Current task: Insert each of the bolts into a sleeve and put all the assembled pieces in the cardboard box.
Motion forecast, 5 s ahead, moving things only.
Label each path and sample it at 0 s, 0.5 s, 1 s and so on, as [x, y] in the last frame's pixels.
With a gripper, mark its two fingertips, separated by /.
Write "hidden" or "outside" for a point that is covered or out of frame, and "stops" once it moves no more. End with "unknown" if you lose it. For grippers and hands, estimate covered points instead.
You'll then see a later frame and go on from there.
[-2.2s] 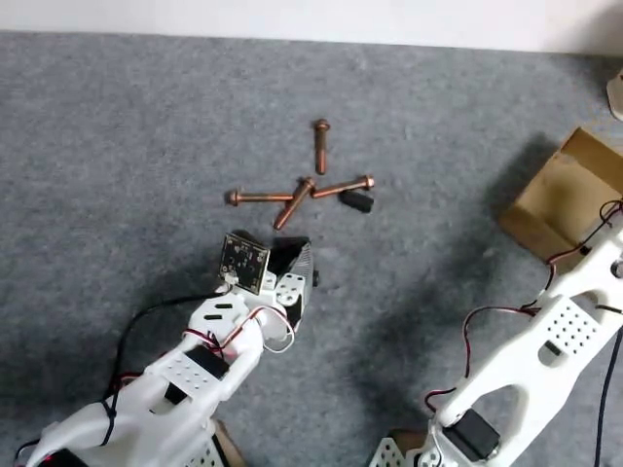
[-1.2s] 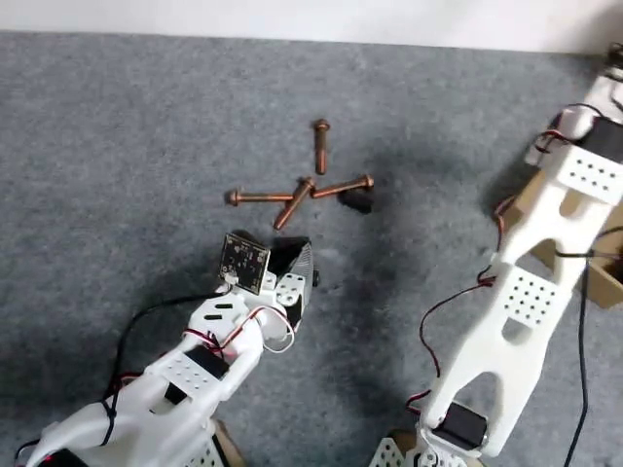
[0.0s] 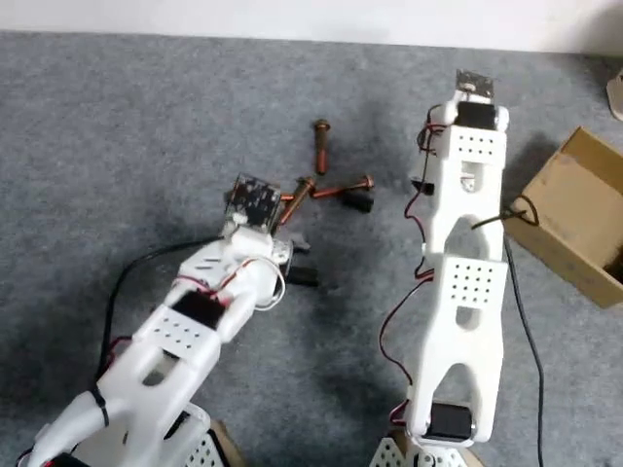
left gripper: [270, 219]/[302, 238] [282, 210]/[315, 228] [295, 201]/[329, 218] [304, 194]/[339, 209] [298, 195]/[334, 202] [300, 191]/[333, 200] [301, 186]/[336, 196] [274, 189]/[306, 200] [278, 204]/[308, 222] [283, 205]/[312, 224] [284, 202]/[312, 221]
right gripper: [431, 176]/[461, 179] [427, 181]/[458, 184] [424, 186]/[454, 188] [421, 190]/[451, 191] stops

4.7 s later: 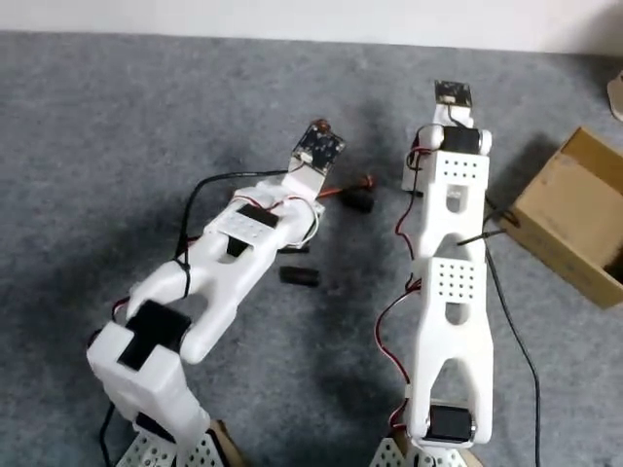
black sleeve: [292, 244] [292, 244] [292, 244] [292, 244] [292, 244] [292, 244] [292, 244] [292, 244] [293, 247] [294, 254] [294, 259]
left gripper: [283, 202]/[312, 221] [285, 201]/[312, 221] [287, 199]/[312, 220] [284, 198]/[310, 217] [279, 200]/[307, 216] [280, 201]/[307, 215] [278, 203]/[304, 217] [273, 205]/[296, 225] [272, 207]/[291, 231] [276, 209]/[293, 232] [284, 210]/[295, 223]

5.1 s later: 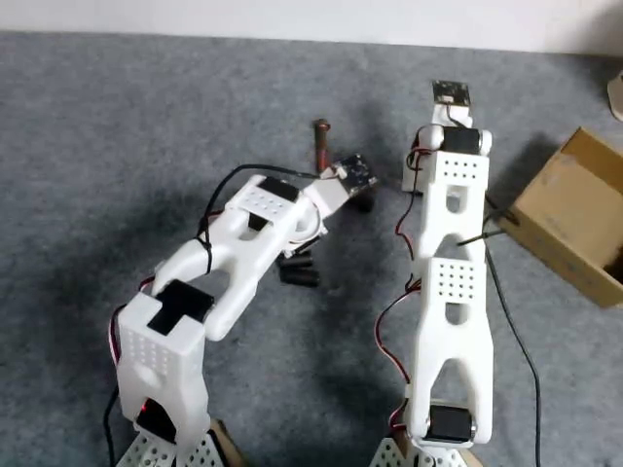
left gripper: [286, 210]/[295, 220] [269, 207]/[278, 215] [244, 197]/[255, 201] [220, 197]/[232, 200] [225, 199]/[237, 202] [214, 194]/[226, 196] stops
right gripper: [421, 191]/[451, 192] [421, 191]/[451, 192] [415, 194]/[445, 190] [387, 193]/[415, 180] [385, 195]/[409, 176] [387, 177]/[412, 159] [373, 190]/[392, 167] [362, 204]/[376, 178] [354, 211]/[365, 189] [348, 209]/[355, 191] [344, 198]/[354, 183]

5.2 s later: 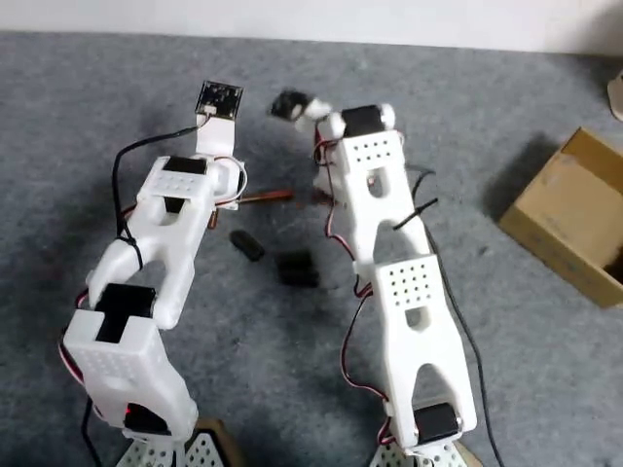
copper bolt: [218, 201] [213, 206] [212, 184] [207, 178] [197, 176] [187, 183] [202, 195] [233, 198] [238, 197] [240, 197] [245, 199]
black sleeve: hidden hidden hidden hidden hidden hidden hidden [377, 225] [371, 229] [366, 219] [345, 220]
left gripper: [214, 194]/[226, 196] [208, 197]/[220, 198] [207, 174]/[219, 176] [203, 167]/[215, 169] [193, 164]/[207, 166] [183, 170]/[197, 172] [198, 184]/[212, 186] [227, 190]/[242, 192] [231, 188]/[247, 190] [234, 188]/[249, 190] [239, 190]/[254, 193]
right gripper: [344, 192]/[354, 178] [382, 160]/[397, 153] [387, 153]/[404, 147] [400, 149]/[418, 145] [414, 165]/[432, 161] [419, 198]/[438, 195] [398, 223]/[417, 219] [368, 227]/[387, 222] [361, 230]/[381, 225] [356, 220]/[376, 215] [335, 220]/[355, 215]

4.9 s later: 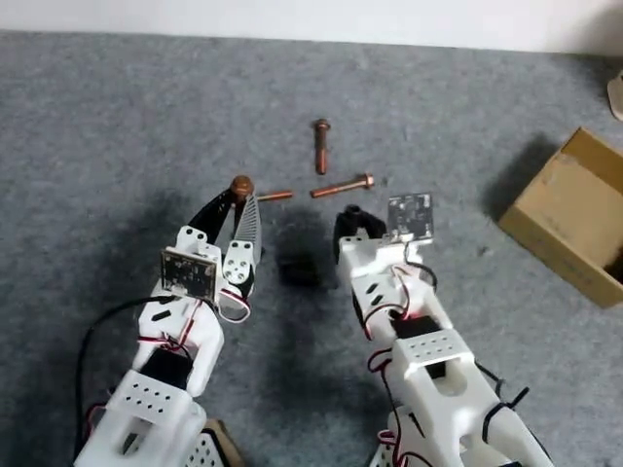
copper bolt: [241, 199] [260, 197] [261, 193] [262, 194] [263, 197] [263, 199] [264, 206] [270, 217] [284, 233] [265, 218] [288, 201]
black sleeve: [351, 217] [321, 231] [302, 229] [309, 229] stops
left gripper: [236, 191]/[250, 194] [252, 188]/[269, 192] [249, 183]/[267, 182] [247, 182]/[265, 177] [244, 180]/[263, 172] [245, 183]/[263, 175] [247, 189]/[265, 183] [255, 200]/[271, 195] [272, 220]/[288, 216] [253, 199]/[268, 194] [275, 179]/[291, 174]
right gripper: [341, 217]/[361, 213] [311, 232]/[330, 224] [289, 228]/[310, 218] [298, 228]/[318, 218] [296, 230]/[316, 219] [296, 230]/[317, 219] stops

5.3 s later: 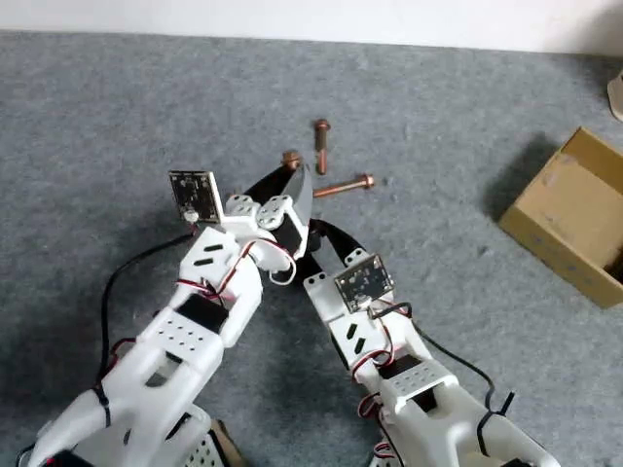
copper bolt: [302, 191] [304, 187] [311, 193] [315, 198] [319, 204] [322, 210] [333, 218] [346, 241] [370, 245] [419, 211] [462, 178]
black sleeve: [311, 234] [311, 234] [311, 234] [325, 232] hidden hidden [336, 232] [344, 250] [368, 253] [417, 218] [459, 184]
left gripper: [288, 167]/[305, 162] [290, 162]/[307, 158] [298, 170]/[314, 167] [303, 184]/[320, 182] [307, 193]/[325, 193] [311, 202]/[329, 203] [313, 205]/[358, 220] [314, 212]/[355, 222] [314, 214]/[335, 216] [314, 214]/[330, 215] [313, 214]/[330, 214]
right gripper: [299, 233]/[320, 223] [299, 233]/[320, 223] [299, 233]/[321, 224] [314, 228]/[335, 220] [315, 228]/[336, 220] [316, 228]/[338, 220] [324, 226]/[346, 218] [335, 244]/[357, 239] [360, 246]/[382, 243] [407, 210]/[430, 211] [450, 175]/[473, 180]

